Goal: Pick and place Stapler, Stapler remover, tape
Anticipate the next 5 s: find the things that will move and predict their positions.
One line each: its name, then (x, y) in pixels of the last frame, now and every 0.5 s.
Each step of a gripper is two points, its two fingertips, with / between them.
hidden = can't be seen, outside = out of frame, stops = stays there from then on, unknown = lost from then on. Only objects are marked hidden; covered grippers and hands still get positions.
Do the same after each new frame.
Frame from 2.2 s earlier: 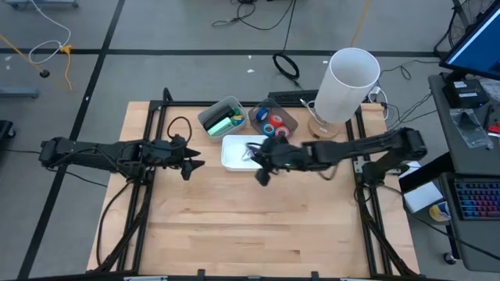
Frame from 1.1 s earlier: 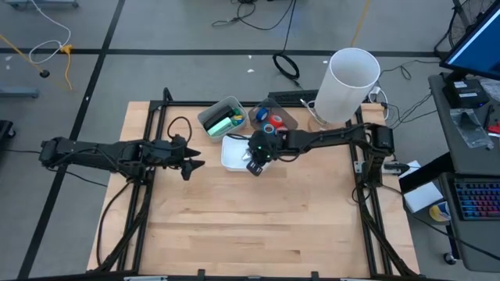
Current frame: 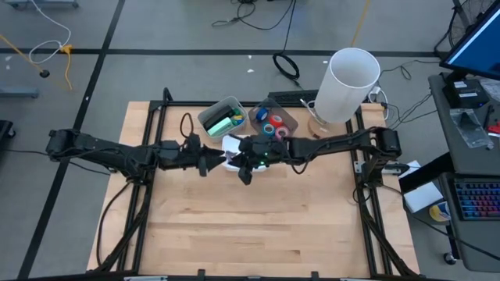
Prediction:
small white and lavender stapler: (230, 157) (232, 156) (234, 157) (234, 157) (234, 157) (234, 141) (230, 139) (232, 142) hidden hidden hidden
robot's left gripper: (225, 152)/(227, 158) (232, 153)/(236, 158) (236, 154)/(238, 156) (236, 153)/(237, 154) (235, 149)/(236, 150) (235, 138)/(236, 138) (229, 135)/(230, 136) (231, 135)/(232, 136) (243, 146)/(244, 147) (237, 148)/(239, 149) (238, 149)/(240, 150)
robot's right gripper: (230, 161)/(230, 160) (231, 162)/(232, 160) (233, 163)/(233, 162) (232, 168)/(234, 164) (234, 173)/(237, 165) (248, 173)/(252, 167) (253, 173)/(257, 168) (247, 173)/(250, 165) (257, 168)/(258, 160) (266, 178)/(266, 168) (266, 178)/(267, 168)

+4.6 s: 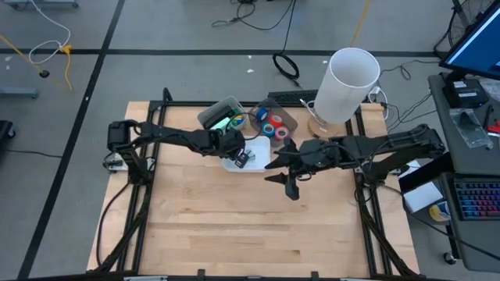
robot's left gripper: (237, 149)/(239, 150) (238, 148)/(241, 151) (241, 143)/(247, 149) (206, 127)/(211, 135) (183, 130)/(186, 139) (185, 144)/(187, 153) (189, 151)/(190, 159) (195, 160)/(194, 169) stops
robot's right gripper: (266, 178)/(266, 168) (266, 178)/(267, 168) (268, 178)/(268, 169) (288, 179)/(288, 168) (309, 178)/(308, 169) (318, 179)/(317, 171) (321, 179)/(320, 171) (319, 182)/(317, 174) stops

